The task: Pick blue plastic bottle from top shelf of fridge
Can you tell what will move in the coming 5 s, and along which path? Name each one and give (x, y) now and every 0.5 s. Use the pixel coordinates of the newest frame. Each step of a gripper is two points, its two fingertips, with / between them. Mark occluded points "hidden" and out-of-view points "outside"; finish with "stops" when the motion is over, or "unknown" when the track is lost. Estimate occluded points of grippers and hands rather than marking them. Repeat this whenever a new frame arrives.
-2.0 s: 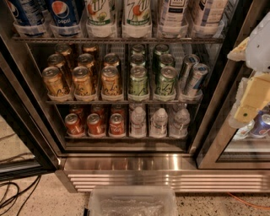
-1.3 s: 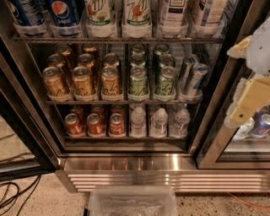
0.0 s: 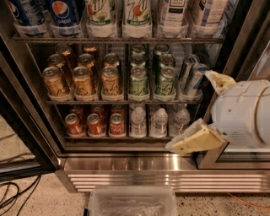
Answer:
robot gripper with yellow fingers: (167, 146)/(206, 73) (168, 122)/(220, 52) (168, 65)/(245, 0) (173, 24)/(253, 0) (179, 7)/(259, 0) (193, 0)/(268, 0) (186, 0)/(268, 0) (178, 2)/(266, 0) (158, 8)/(255, 0) (133, 29)/(236, 0) (117, 42)/(220, 0)

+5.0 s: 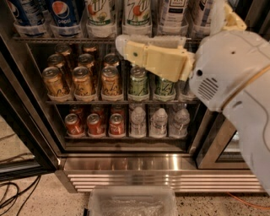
robot gripper with yellow fingers: (117, 42)/(220, 0) (113, 45)/(214, 7) (118, 44)/(216, 8) (117, 49)/(209, 11) (120, 48)/(203, 12) (124, 44)/(198, 12) (129, 40)/(192, 13) (133, 35)/(185, 11) (137, 29)/(177, 9) (135, 23)/(173, 2) (134, 21)/(173, 0)

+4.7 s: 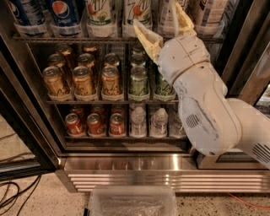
robot gripper with yellow fingers: (135, 21)/(172, 0) (134, 21)/(173, 0) (133, 22)/(174, 0) (132, 24)/(178, 0) (129, 29)/(188, 0) (134, 34)/(185, 3) (145, 30)/(177, 9) (152, 24)/(173, 10) (149, 20)/(172, 4) (144, 20)/(170, 1) (140, 20)/(171, 1)

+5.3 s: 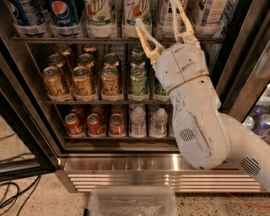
robot gripper with yellow fingers: (138, 20)/(173, 0) (128, 27)/(191, 0) (116, 40)/(200, 0) (122, 39)/(195, 0) (127, 37)/(192, 0) (130, 33)/(190, 0) (133, 29)/(189, 0) (132, 17)/(181, 0) (131, 17)/(182, 0) (126, 24)/(190, 0) (121, 34)/(200, 0)

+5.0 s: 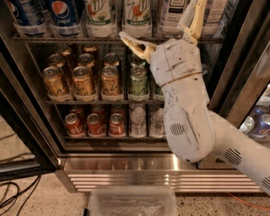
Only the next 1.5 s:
robot gripper with yellow fingers: (121, 34)/(200, 0) (128, 20)/(185, 0) (142, 8)/(168, 0) (151, 0)/(157, 0)

